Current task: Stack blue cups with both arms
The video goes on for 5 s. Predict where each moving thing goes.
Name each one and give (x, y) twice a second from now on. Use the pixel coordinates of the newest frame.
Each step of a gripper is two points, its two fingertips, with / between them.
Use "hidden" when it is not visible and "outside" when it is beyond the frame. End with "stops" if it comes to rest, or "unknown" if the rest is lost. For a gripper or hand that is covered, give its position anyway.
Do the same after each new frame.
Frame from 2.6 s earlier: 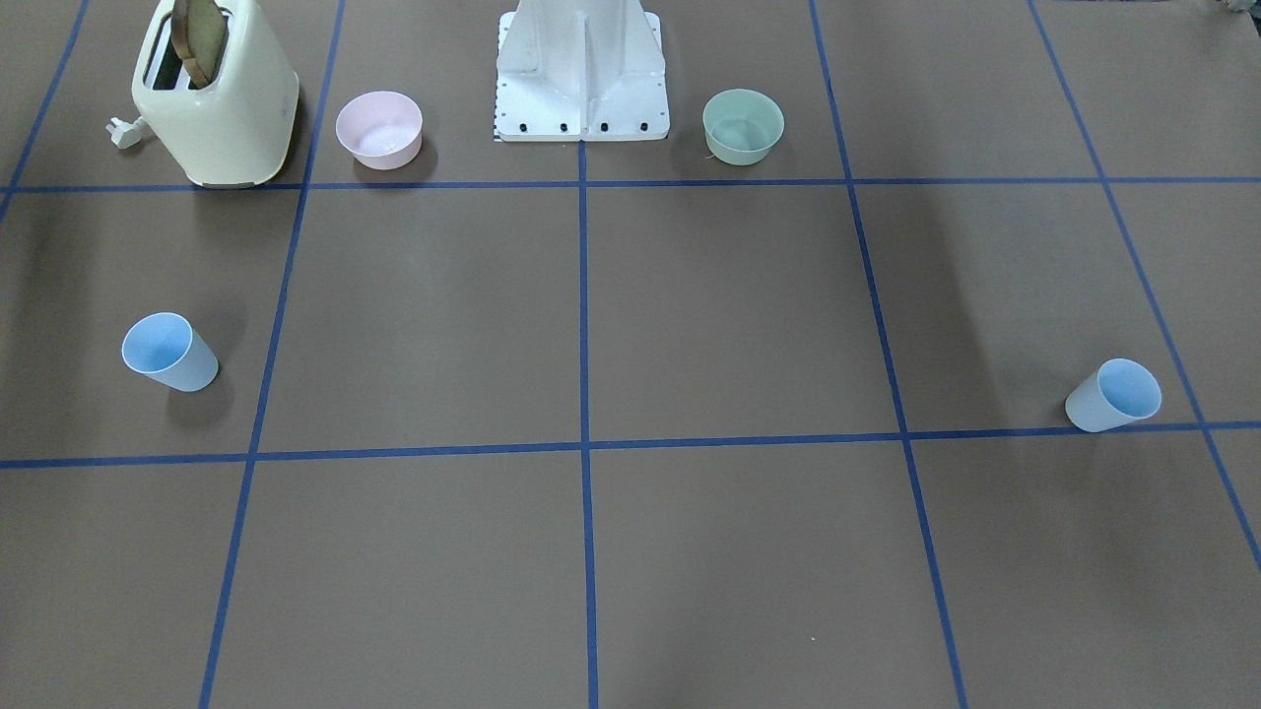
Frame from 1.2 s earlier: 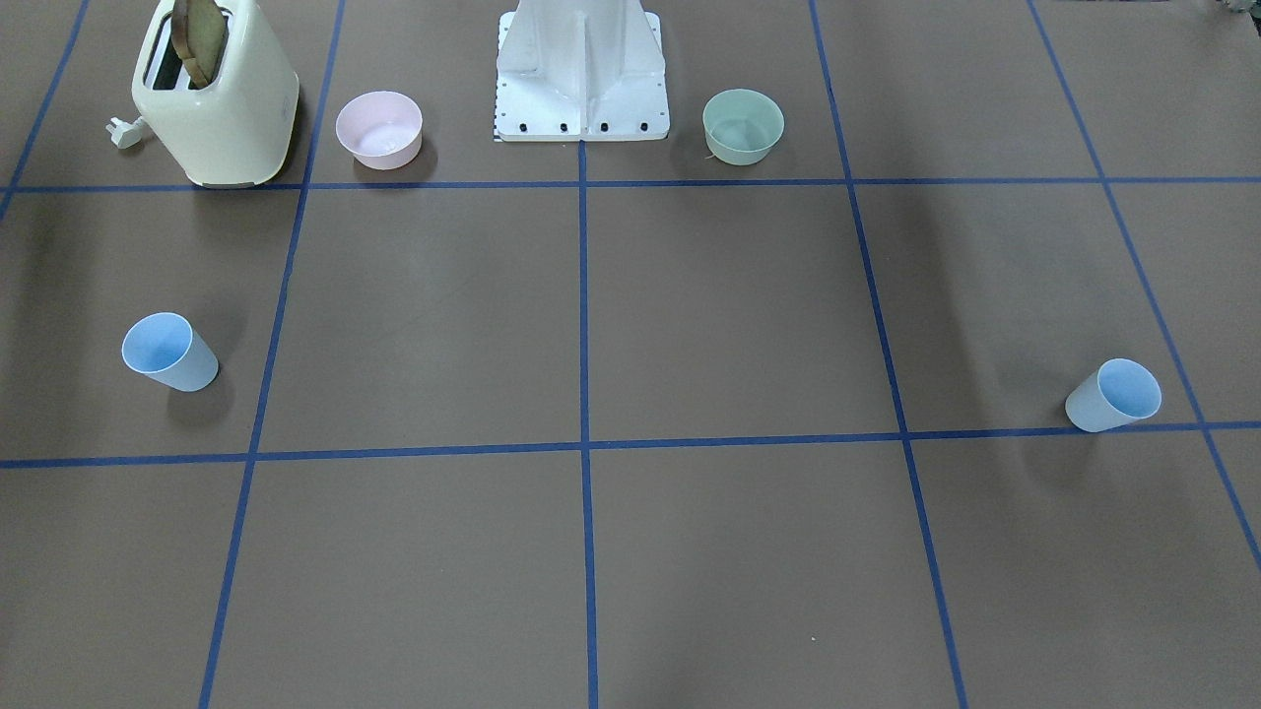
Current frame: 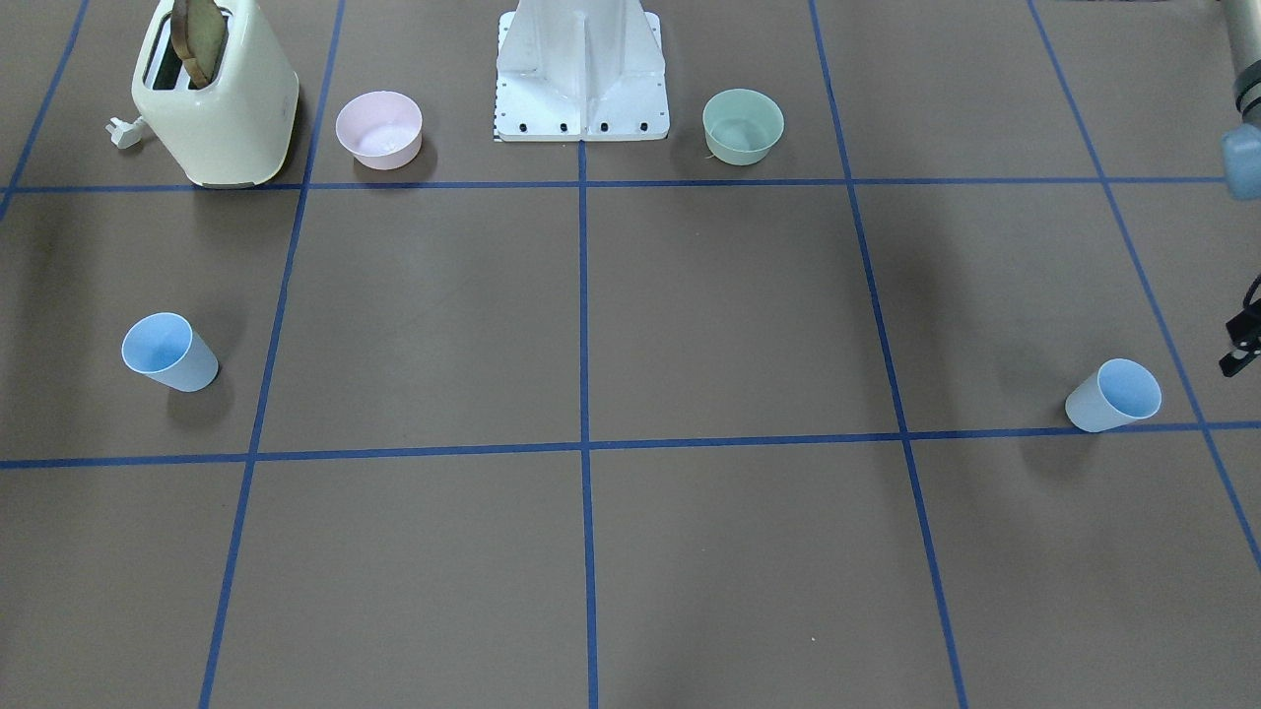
light blue cup: (1113, 396) (1110, 396) (1106, 396) (1079, 392) (1001, 381) (810, 352) (642, 323) (602, 305) (581, 295) stops
robot's left gripper: outside/(1186, 370) (1205, 393)/(1135, 382) (1165, 392)/(1126, 385) (1128, 387)/(1126, 386) (1036, 373)/(1033, 373) (735, 342)/(733, 341) (624, 300)/(623, 300) (615, 295)/(613, 294) (616, 294)/(609, 293) (662, 290)/(602, 283) (875, 311)/(792, 304)

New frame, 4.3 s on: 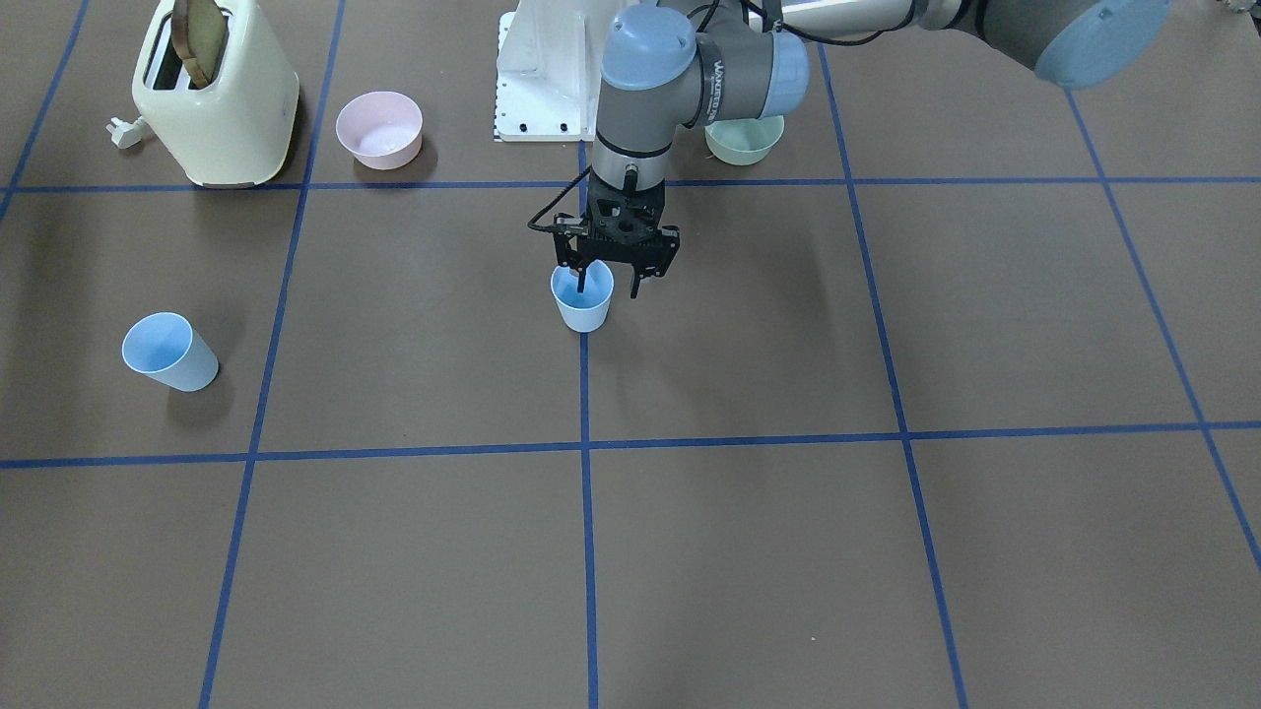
light blue cup: (169, 351) (169, 351) (169, 351) (169, 351) (169, 351) (169, 351) (170, 350) (174, 347) (178, 344) (272, 324) (411, 297)
robot's left gripper: (631, 291)/(592, 287) (766, 295)/(689, 287) (1075, 328)/(982, 320) outside/(1224, 312) outside outside outside outside outside outside outside
robot's right gripper: outside outside outside outside (52, 347)/outside (135, 349)/(51, 383) (148, 353)/(71, 383) (159, 352)/(115, 373) (145, 355)/(142, 356) (200, 359)/(198, 360) (395, 326)/(392, 326)

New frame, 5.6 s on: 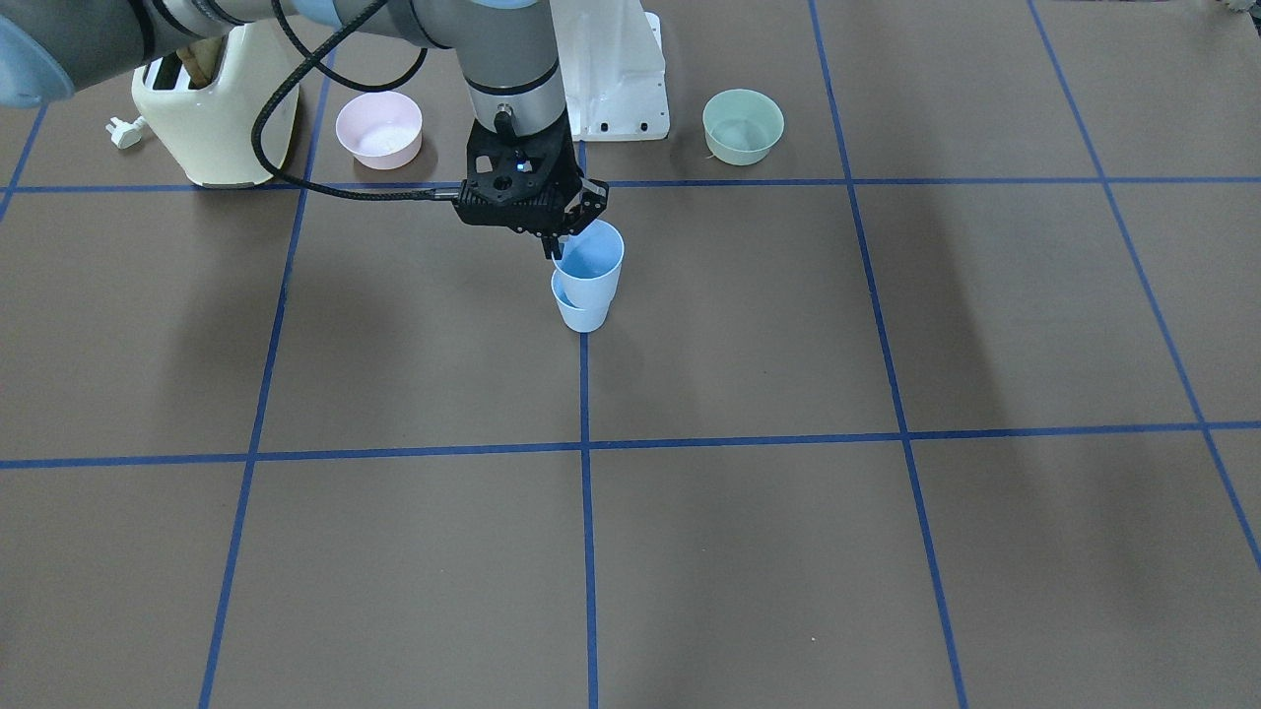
robot's right gripper: (555, 252)/(552, 252) (549, 252)/(547, 252) (549, 250)/(547, 250) (548, 249)/(546, 249) (560, 248)/(541, 247) (577, 238)/(501, 242) (364, 323)/(269, 339) (63, 356)/outside outside outside outside

